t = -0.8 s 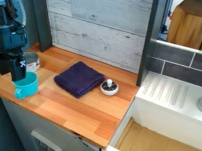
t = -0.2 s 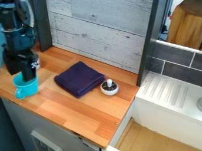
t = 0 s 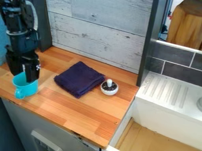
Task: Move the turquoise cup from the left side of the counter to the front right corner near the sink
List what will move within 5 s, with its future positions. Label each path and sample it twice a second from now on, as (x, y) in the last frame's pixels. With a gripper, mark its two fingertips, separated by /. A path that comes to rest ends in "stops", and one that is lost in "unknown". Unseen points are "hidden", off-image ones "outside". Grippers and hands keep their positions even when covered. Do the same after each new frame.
turquoise cup: (26, 85) (26, 85) (31, 86) (46, 88) (60, 90) (73, 93) (82, 100) (90, 107) (92, 108) stops
black robot gripper: (18, 74)/(32, 81) (22, 81)/(37, 90) (31, 87)/(45, 96) (47, 92)/(57, 99) (63, 97)/(69, 101) (77, 102)/(81, 105) (86, 110)/(89, 114) (94, 117)/(97, 122) (75, 95)/(80, 104) (48, 68)/(58, 79) (32, 57)/(44, 66)

